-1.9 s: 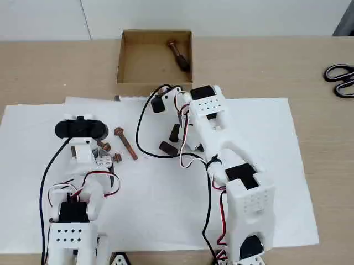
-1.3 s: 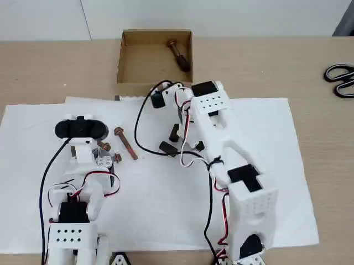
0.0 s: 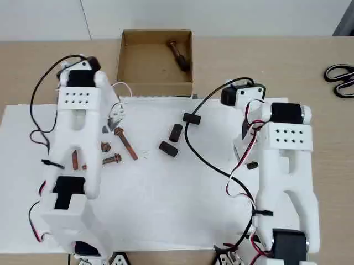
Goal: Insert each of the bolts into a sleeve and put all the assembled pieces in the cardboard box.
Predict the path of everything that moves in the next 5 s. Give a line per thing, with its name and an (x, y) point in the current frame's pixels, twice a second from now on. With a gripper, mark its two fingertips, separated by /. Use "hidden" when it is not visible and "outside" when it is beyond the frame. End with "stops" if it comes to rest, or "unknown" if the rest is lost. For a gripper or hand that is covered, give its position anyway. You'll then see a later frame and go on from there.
copper-coloured bolt: (126, 144) (132, 142) (136, 140) (136, 140) (136, 140) (136, 140) (137, 139) (135, 141) (134, 145) stops
dark cylindrical sleeve: (252, 162) (253, 169) stops
left gripper: (104, 131)/(112, 130) (115, 140)/(123, 139) (118, 137)/(129, 135) (120, 130)/(136, 126) (124, 131)/(142, 127) (126, 133)/(143, 130) (126, 132)/(141, 130) (125, 134)/(140, 132) (124, 136)/(139, 133) (124, 137)/(139, 136) (124, 140)/(139, 138)
right gripper: (246, 161)/(258, 160) (247, 167)/(259, 166) stops

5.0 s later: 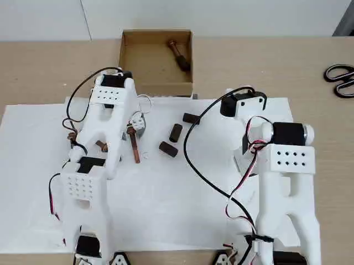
copper-coloured bolt: (134, 145) (136, 143) (129, 117) (115, 101) (104, 107) (107, 125) (127, 133) (143, 140) (145, 143) (149, 148) (157, 153)
dark cylindrical sleeve: (253, 169) (253, 169) hidden (256, 141) hidden (190, 156) (167, 168) (162, 172) (166, 167) stops
left gripper: (124, 140)/(139, 138) (130, 139)/(138, 137) (123, 109)/(132, 108) (109, 90)/(117, 89) (98, 98)/(109, 97) (96, 116)/(106, 112) (114, 124)/(124, 118) (130, 130)/(142, 124) (131, 132)/(143, 127) (137, 136)/(148, 132) (146, 142)/(157, 142)
right gripper: (247, 168)/(259, 167) (247, 168)/(259, 167) (248, 159)/(260, 158) (248, 147)/(262, 146) (233, 144)/(247, 141) (193, 156)/(206, 150) (159, 171)/(173, 163) (155, 173)/(168, 163) (157, 168)/(170, 157) (158, 168)/(171, 157) (160, 168)/(172, 157)

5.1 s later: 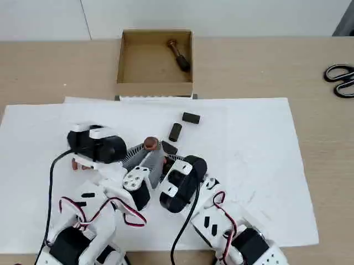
copper-coloured bolt: (158, 154) (160, 162) (163, 163) (162, 163) (170, 162) (186, 154) (209, 142) hidden (191, 59) hidden hidden
dark cylindrical sleeve: (169, 166) (167, 167) (166, 167) (165, 167) (171, 165) (187, 157) (209, 146) hidden (192, 62) hidden hidden
left gripper: (148, 144)/(159, 144) (151, 158)/(164, 160) (154, 161)/(167, 164) (149, 161)/(168, 168) (138, 157)/(159, 164) (131, 151)/(139, 152) (91, 136)/(96, 136) (97, 147)/(101, 147) stops
right gripper: (161, 168)/(172, 157) (159, 169)/(171, 158) (159, 168)/(171, 157) (158, 168)/(171, 157) (164, 166)/(177, 155) (179, 158)/(192, 149) (200, 146)/(215, 140) (201, 116)/(215, 111) (186, 65)/(199, 61) (177, 63)/(190, 59) (168, 62)/(181, 58)

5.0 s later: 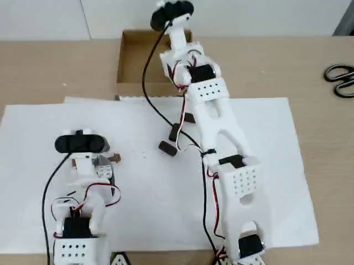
dark cylindrical sleeve: (191, 118) (191, 118) (191, 118) (191, 118) hidden hidden hidden hidden (190, 113) (191, 109) hidden
right gripper: (168, 62)/(181, 58) (171, 69)/(186, 65) (178, 94)/(194, 91) (186, 120)/(195, 108) (191, 126)/(195, 111) (191, 129)/(195, 113) (191, 128)/(194, 113) (189, 124)/(194, 112) (185, 116)/(196, 109) (185, 108)/(197, 107) (192, 87)/(205, 86)

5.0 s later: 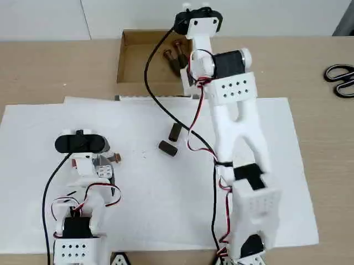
left gripper: (97, 147)/(101, 147) (90, 136)/(95, 136) (68, 122)/(75, 121) (54, 108)/(65, 107) (63, 137)/(77, 134) (65, 142)/(78, 140) (65, 143)/(78, 141) (64, 141)/(77, 139) (63, 140)/(76, 137) (66, 145)/(79, 144) (67, 147)/(78, 146)
right gripper: (192, 87)/(205, 86) (205, 120)/(218, 118) (242, 137)/(255, 138) (262, 145)/(274, 149) (271, 146)/(283, 152) stops

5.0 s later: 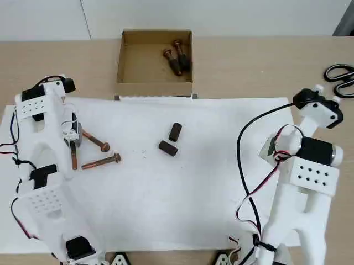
copper-coloured bolt: (73, 151) (72, 151) (64, 133) (56, 115) (55, 102) (80, 120) (113, 135) (137, 144) (142, 149) (152, 155) (154, 156)
dark cylindrical sleeve: hidden hidden hidden hidden (266, 138) (233, 156) (193, 163) (165, 178) (168, 177) (168, 174) (167, 171)
left gripper: (67, 147)/(78, 146) (68, 148)/(77, 147) (59, 127)/(68, 126) (50, 105)/(59, 104) (47, 89)/(58, 87) (68, 113)/(81, 108) (101, 131)/(113, 125) (126, 140)/(138, 134) (131, 144)/(143, 139) (141, 148)/(153, 144) (143, 150)/(155, 147)
right gripper: (269, 148)/(282, 153) (269, 148)/(282, 153) (268, 142)/(281, 146) (267, 136)/(281, 138) (255, 141)/(273, 144) (224, 157)/(241, 157) (187, 170)/(201, 165) (162, 187)/(174, 177) (165, 186)/(177, 174) (165, 183)/(176, 172) (163, 180)/(175, 168)

